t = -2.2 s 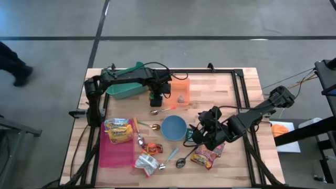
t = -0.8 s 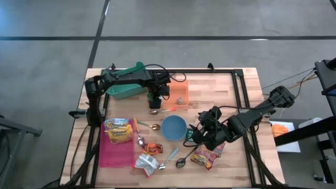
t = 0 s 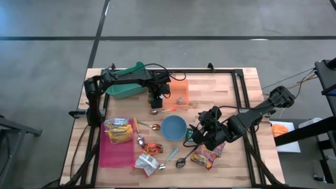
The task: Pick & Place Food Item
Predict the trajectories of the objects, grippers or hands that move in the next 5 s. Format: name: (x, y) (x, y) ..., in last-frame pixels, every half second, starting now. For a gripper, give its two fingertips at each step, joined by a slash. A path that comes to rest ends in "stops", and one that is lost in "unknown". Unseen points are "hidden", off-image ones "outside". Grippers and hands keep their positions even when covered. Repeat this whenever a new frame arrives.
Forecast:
robot's left gripper: (160, 96)/(160, 103) (160, 95)/(161, 102) (159, 93)/(160, 100) (159, 90)/(160, 97) (154, 93)/(154, 101) (150, 111)/(149, 120) (153, 122)/(153, 131) (155, 118)/(155, 127) (156, 119)/(156, 122) (155, 119)/(155, 123) (155, 117)/(155, 126)
robot's right gripper: (190, 125)/(198, 114) (190, 125)/(198, 114) (190, 125)/(198, 114) (190, 125)/(198, 114) (190, 125)/(198, 114) (193, 119)/(202, 109) (200, 115)/(210, 107) (201, 122)/(210, 114) (195, 125)/(203, 117) (195, 127)/(204, 120) (202, 141)/(211, 137)

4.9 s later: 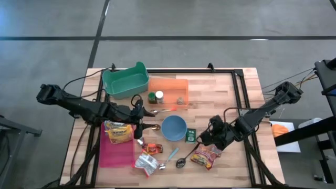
robot's right gripper: (200, 137)/(209, 132) (208, 156)/(217, 151) (210, 159)/(219, 152) (211, 159)/(215, 155) (211, 162)/(213, 160) (207, 169)/(208, 166) (207, 167)/(207, 164) (206, 169)/(206, 160) (209, 173)/(207, 162) (208, 168)/(206, 158) (207, 163)/(206, 158)

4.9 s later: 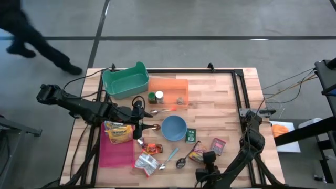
red and yellow snack pouch: (201, 155) (201, 157) (197, 160) (185, 157) (176, 145) (168, 136) (162, 139) (159, 141) (157, 143) (154, 144) (152, 144)
robot's left gripper: (153, 117)/(153, 127) (153, 117)/(153, 127) (153, 117)/(153, 127) (153, 129)/(149, 139) (154, 133)/(151, 144) (156, 132)/(151, 149) (162, 132)/(157, 148) (164, 136)/(158, 151) (163, 140)/(156, 154) (161, 144)/(158, 150) (160, 145)/(158, 149)
robot's right gripper: (207, 164)/(206, 158) (206, 163)/(206, 162) (202, 164)/(202, 164) (192, 159)/(192, 159) (182, 145)/(182, 145) (175, 136)/(175, 136) (169, 139)/(169, 139) (165, 141)/(165, 141) (163, 143)/(163, 143) (162, 144)/(162, 144) (162, 151)/(162, 147)

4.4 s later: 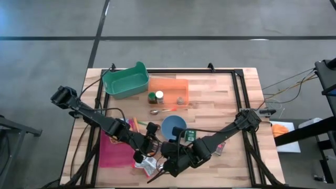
red and yellow snack pouch: (155, 144) (152, 144) (150, 144) (143, 142) (130, 139) (126, 138) (125, 139) (124, 140) (124, 141) (123, 141) (123, 143)
robot's left gripper: (161, 144)/(158, 151) (160, 145)/(158, 149) (156, 143)/(154, 147) (136, 141)/(136, 146) (127, 139)/(127, 143) (123, 140)/(124, 144) (120, 141)/(121, 145) (121, 143)/(122, 146) (122, 143)/(123, 147) (121, 142)/(123, 150) (118, 139)/(120, 148)
robot's right gripper: (163, 143)/(163, 143) (162, 150)/(162, 148) (160, 154)/(162, 143) (167, 149)/(170, 138) (172, 147)/(175, 136) (181, 140)/(185, 130) (182, 137)/(186, 127) stops

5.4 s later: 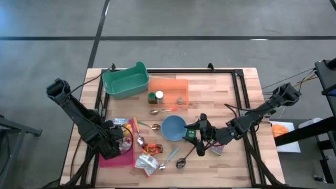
robot's left gripper: (118, 136)/(120, 143) (118, 138)/(119, 141) (118, 138)/(119, 140) (119, 134)/(120, 137) (119, 133)/(120, 136) (121, 130)/(122, 133) (138, 122)/(139, 125) (148, 122)/(147, 130) (149, 122)/(148, 130) (149, 121)/(148, 129) (148, 124)/(147, 129)
robot's right gripper: (182, 137)/(184, 127) (182, 137)/(184, 127) (182, 137)/(184, 127) (182, 137)/(184, 127) (182, 137)/(184, 127) (182, 137)/(184, 127) (182, 139)/(184, 129) (183, 141)/(184, 131) (189, 131)/(190, 121) (192, 129)/(193, 120) (192, 129)/(193, 120)

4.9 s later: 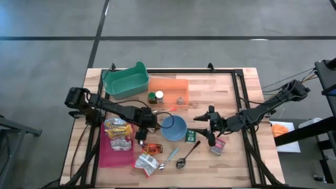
red and yellow snack pouch: (121, 143) (118, 150) (117, 153) stops
gold spoon with green handle: (151, 126) (150, 127) (150, 126) (149, 121) (144, 114) (143, 103) (141, 92) (139, 82) (133, 80) (135, 84) (136, 85)
yellow snack pouch: (120, 133) (120, 137) stops
robot's left gripper: (149, 123)/(148, 129) (147, 128)/(147, 128) (147, 126)/(147, 126) (147, 122)/(147, 122) (142, 117)/(142, 117) (142, 117)/(142, 117) (141, 102)/(141, 102) (134, 82)/(134, 82) (132, 83)/(132, 83) (135, 88)/(135, 88) (134, 90)/(134, 90)

